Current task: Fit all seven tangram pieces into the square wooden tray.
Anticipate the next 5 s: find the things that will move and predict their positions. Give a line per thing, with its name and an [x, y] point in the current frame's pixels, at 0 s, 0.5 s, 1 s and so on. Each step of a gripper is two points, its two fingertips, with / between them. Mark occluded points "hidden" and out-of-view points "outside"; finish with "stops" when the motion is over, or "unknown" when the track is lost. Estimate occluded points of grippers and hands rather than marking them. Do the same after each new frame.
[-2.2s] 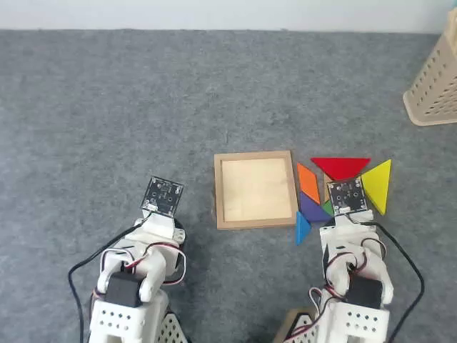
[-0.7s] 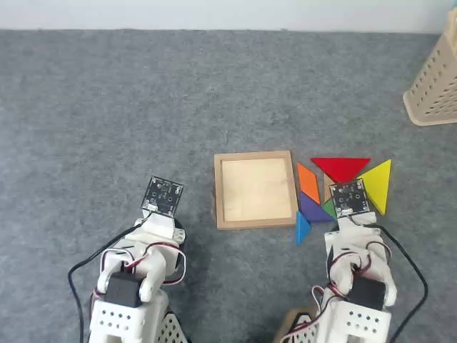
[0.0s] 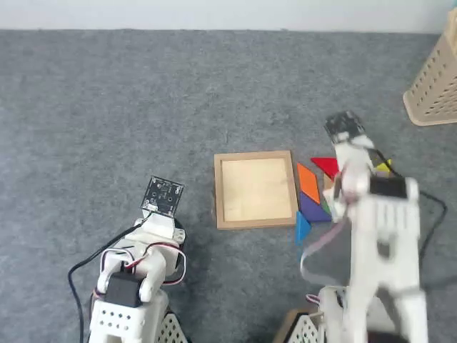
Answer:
yellow large triangle: [378, 184] [378, 184] hidden hidden [379, 183] [384, 182] [382, 176] [381, 175] [383, 175] [384, 175] [378, 173]
right gripper: [344, 186]/[353, 183] [353, 186]/[378, 177] [358, 187]/[387, 180] [361, 186]/[392, 181] [361, 183]/[391, 179] [367, 185]/[394, 181] [375, 178]/[399, 176] [377, 163]/[403, 164] [375, 163]/[401, 167] [373, 166]/[398, 174] [365, 168]/[389, 177]

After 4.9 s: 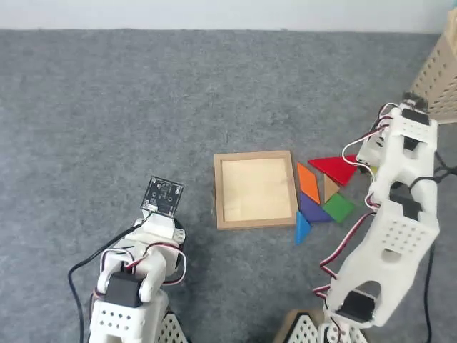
yellow large triangle: [386, 174] [349, 167] [312, 159] [275, 152] [260, 149] hidden [252, 167] [250, 179] [251, 170] stops
right gripper: [371, 169]/[396, 179] [338, 167]/[360, 170] [305, 166]/[325, 160] [272, 165]/[290, 151] [259, 168]/[268, 148] [257, 175]/[261, 153] [257, 181]/[261, 158] [258, 190]/[261, 166] [263, 179]/[272, 156] [280, 168]/[295, 150] [297, 163]/[319, 154]

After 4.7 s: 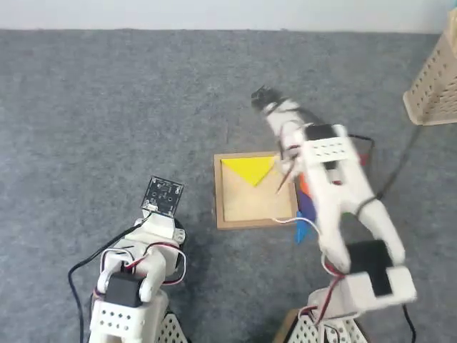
red large triangle: [339, 166] [339, 166] [339, 166] [340, 167] [344, 170] [348, 173] [348, 172] [344, 168] [341, 165] [341, 165] [349, 167]
right gripper: [289, 164]/[308, 149] [301, 162]/[326, 157] [314, 160]/[345, 164] [325, 159]/[361, 170] [330, 160]/[365, 172] [336, 160]/[370, 174] [342, 159]/[375, 172] [350, 156]/[381, 168] [347, 152]/[378, 162] [301, 148]/[336, 149] [315, 162]/[349, 156]

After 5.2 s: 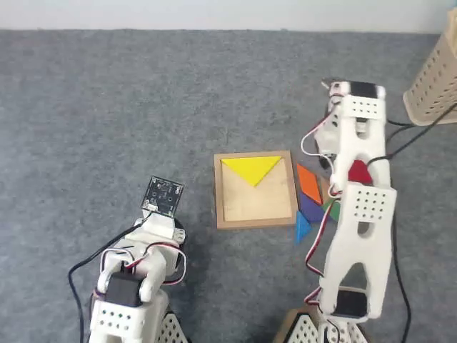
red large triangle: [355, 168] [370, 174] [368, 178] [368, 178] [371, 174] [374, 174] [374, 169] [371, 168] [368, 167] stops
right gripper: [326, 165]/[359, 157] [345, 180]/[375, 167] [358, 174]/[389, 174] [358, 173]/[389, 175] [359, 164]/[390, 170] [360, 175]/[391, 177] [366, 180]/[391, 181] [362, 180]/[386, 175] [357, 179]/[382, 169] [353, 179]/[378, 163] [353, 176]/[376, 161]

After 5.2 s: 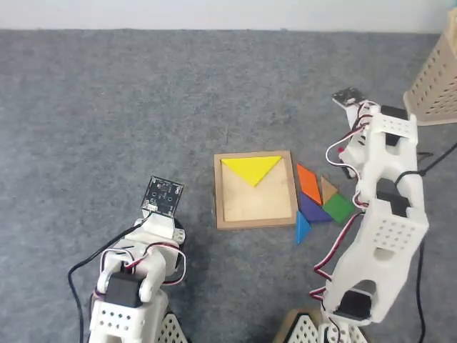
red large triangle: [364, 166] [363, 168] [366, 168] [366, 166] [367, 165] [368, 165] [366, 163] [351, 155] [337, 147] [329, 143] [327, 143]
right gripper: [353, 175]/[376, 161] [351, 176]/[378, 161] [343, 168]/[372, 155] [308, 159]/[338, 149] [326, 165]/[353, 152] [343, 171]/[367, 155] [355, 174]/[376, 155] [341, 163]/[361, 146] [327, 152]/[347, 137] [320, 151]/[340, 135] [320, 153]/[340, 137]

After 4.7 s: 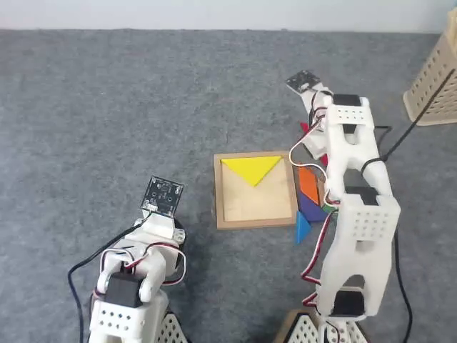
red large triangle: [328, 142] [327, 143] [327, 144] [326, 144] [329, 149] [331, 154] [333, 159] [334, 161] [338, 161] [341, 165] [343, 173]
right gripper: [319, 153]/[338, 136] [321, 153]/[341, 137] [322, 153]/[343, 138] [323, 154]/[345, 139] [323, 160]/[344, 142] [322, 167]/[343, 145] [323, 172]/[343, 149] [323, 171]/[345, 151] [326, 170]/[349, 152] [326, 157]/[352, 144] [326, 153]/[353, 140]

